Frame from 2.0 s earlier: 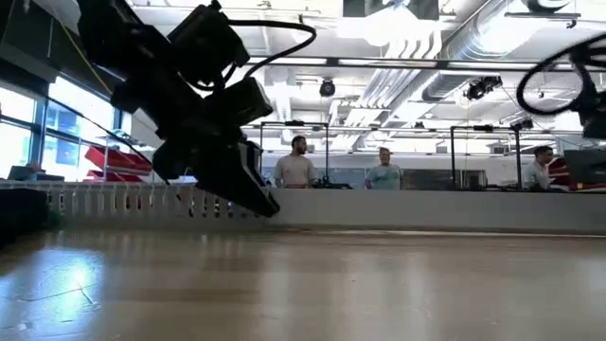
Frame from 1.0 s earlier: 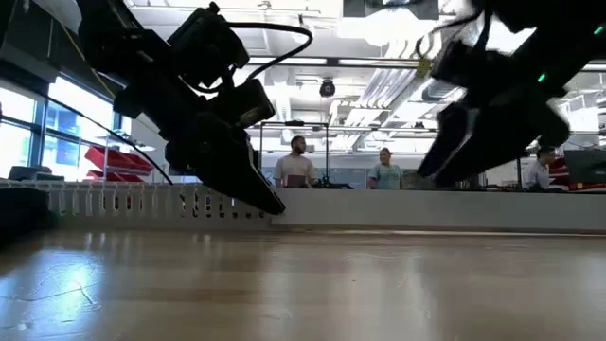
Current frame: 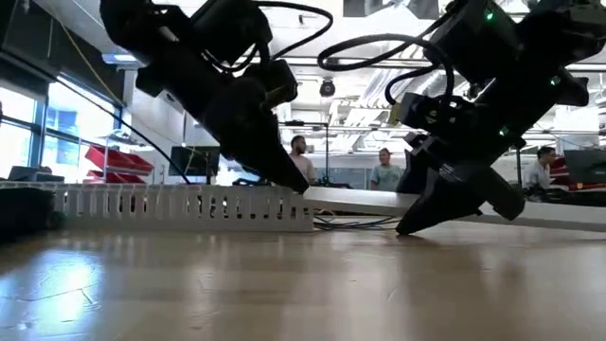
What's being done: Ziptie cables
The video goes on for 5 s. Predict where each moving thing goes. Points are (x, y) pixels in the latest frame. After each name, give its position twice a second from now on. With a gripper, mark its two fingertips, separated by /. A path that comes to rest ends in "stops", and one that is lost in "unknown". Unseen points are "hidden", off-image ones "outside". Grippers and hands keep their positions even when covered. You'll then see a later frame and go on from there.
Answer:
gray slotted cable duct: (157, 207) (163, 207) (165, 207) (167, 207) (169, 207) (170, 207) (169, 207) (167, 206) (164, 205) (162, 203) (160, 205)
long gray duct cover: (469, 208) (474, 174) (478, 172) (486, 181) (489, 182) (489, 184) (485, 196) (483, 200) (482, 198) stops
bundle of colored wires: (350, 224) (360, 224) (363, 224) (366, 224) (368, 224) (369, 224) (368, 224) (366, 224) (363, 224) (360, 224) (357, 224)
left gripper: (302, 193)/(308, 187) (273, 138)/(278, 133) (288, 167)/(295, 159) (300, 203)/(306, 188) (308, 208)/(312, 193) (314, 208)/(317, 194) (313, 210)/(316, 195) (314, 205)/(317, 192) (316, 195)/(320, 184) (318, 185)/(323, 177) (319, 186)/(325, 180)
right gripper: (400, 234)/(394, 204) (416, 193)/(401, 179) (439, 195)/(419, 187) (449, 206)/(428, 201) (449, 207)/(429, 204) (448, 208)/(428, 206) (442, 218)/(424, 216) (438, 221)/(420, 218) (433, 218)/(416, 215) (429, 215)/(412, 212) (427, 215)/(410, 211)

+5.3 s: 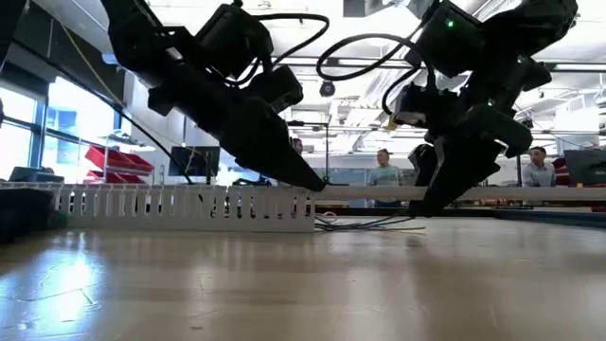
long gray duct cover: (478, 193) (476, 192) (475, 193) (468, 193) (464, 204) (463, 207) (463, 207) (462, 204) (461, 194) (459, 187) (459, 185)
left gripper: (319, 191)/(325, 185) (316, 192)/(321, 185) (293, 185)/(302, 178) (288, 198)/(296, 186) (284, 206)/(291, 191) (283, 207)/(290, 191) stops
right gripper: (426, 216)/(410, 211) (425, 215)/(406, 210) (424, 215)/(405, 210) (417, 210)/(399, 204) (408, 219)/(392, 213) (404, 207)/(386, 204) (426, 199)/(408, 196) (459, 215)/(442, 205) (462, 213)/(445, 208) (465, 208)/(447, 205) (461, 206)/(444, 202)

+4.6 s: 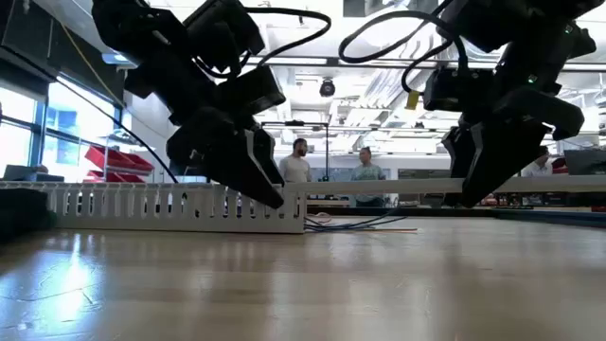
left gripper: (277, 208)/(285, 189) (282, 208)/(286, 191) (276, 209)/(283, 190) (263, 196)/(279, 188) (233, 210)/(253, 196) (239, 216)/(252, 198) (245, 220)/(251, 200) (250, 219)/(252, 202) (249, 217)/(252, 200) (249, 215)/(252, 198) (253, 213)/(257, 194)
right gripper: (466, 207)/(447, 204) (459, 206)/(443, 202) (468, 208)/(447, 205) (474, 220)/(453, 216) (471, 218)/(447, 211) (465, 219)/(444, 212) (462, 220)/(443, 212) (466, 217)/(448, 211) (463, 216)/(446, 210) (461, 214)/(442, 210) (469, 216)/(449, 212)

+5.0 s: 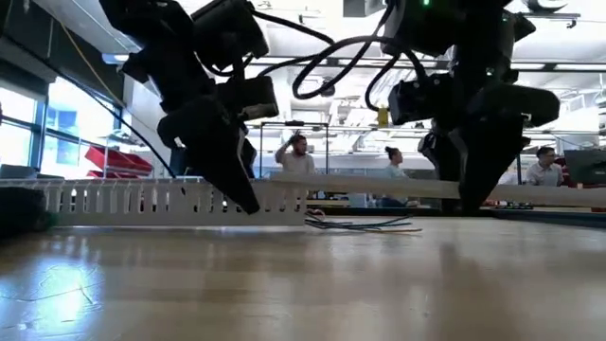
long gray duct cover: (454, 190) (454, 194) (454, 197) (454, 196) (454, 195) (454, 199) (454, 202) (454, 204) (454, 203) (453, 197) (453, 191)
left gripper: (253, 213)/(257, 194) (253, 213)/(257, 194) (253, 213)/(257, 194) (249, 212)/(256, 193) (245, 211)/(255, 191) (243, 214)/(252, 193) (241, 217)/(250, 195) (240, 219)/(248, 197) (240, 219)/(248, 197) (241, 217)/(250, 196) (243, 215)/(252, 194)
right gripper: (469, 216)/(449, 212) (469, 221)/(448, 216) (469, 226)/(447, 220) (473, 226)/(450, 221) (478, 225)/(454, 223) (500, 225)/(475, 218) (522, 224)/(495, 212) (543, 226)/(514, 212) (557, 237)/(524, 229) (553, 227)/(520, 221) (549, 217)/(517, 213)

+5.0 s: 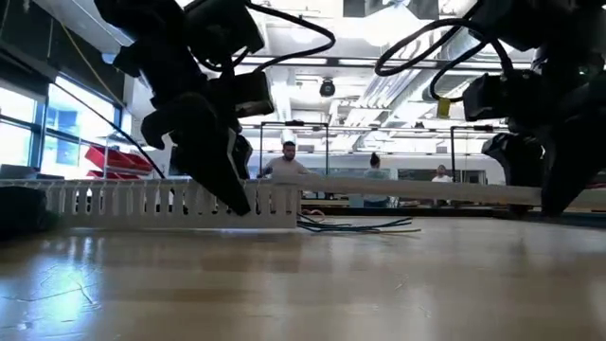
left gripper: (243, 215)/(252, 194) (245, 210)/(253, 191) (237, 208)/(251, 191) (249, 200)/(261, 188) (261, 192)/(271, 185) (268, 195)/(275, 188) (270, 205)/(276, 195) (272, 207)/(278, 192) (271, 207)/(278, 191) stops
right gripper: (549, 217)/(517, 213) (547, 217)/(516, 212) (547, 217)/(516, 212) (551, 211)/(517, 208) (555, 206)/(518, 204) (560, 206)/(521, 205) (564, 210)/(526, 209) (566, 212)/(527, 210) (566, 212)/(527, 210) (565, 212)/(527, 209) (578, 212)/(537, 210)

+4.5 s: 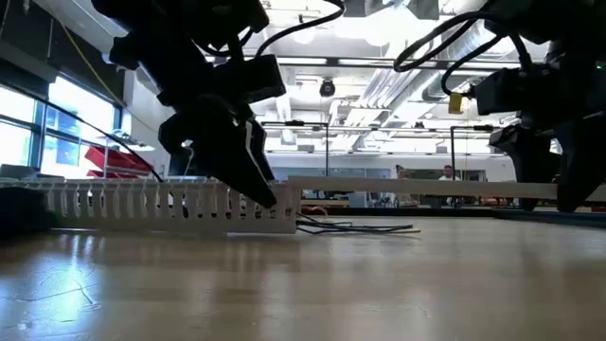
long gray duct cover: (461, 188) (463, 191) (466, 195) (467, 191) (468, 180) (469, 170) (466, 169) (461, 186) (456, 193) (447, 184) (445, 169)
left gripper: (270, 207)/(277, 190) (271, 205)/(279, 187) (272, 203)/(280, 184) (272, 200)/(280, 182) (271, 197)/(281, 181) (269, 194)/(281, 180) (274, 205)/(286, 189) (274, 205)/(284, 189) (273, 205)/(284, 189) (270, 205)/(281, 188) (265, 203)/(276, 186)
right gripper: (565, 212)/(527, 209) (578, 212)/(537, 210) (591, 211)/(547, 211) (593, 208)/(550, 208) (588, 202)/(547, 201) (583, 196)/(545, 195) (578, 196)/(541, 195) (568, 212)/(532, 207) (561, 218)/(524, 210) (547, 203)/(512, 197) (550, 183)/(513, 180)

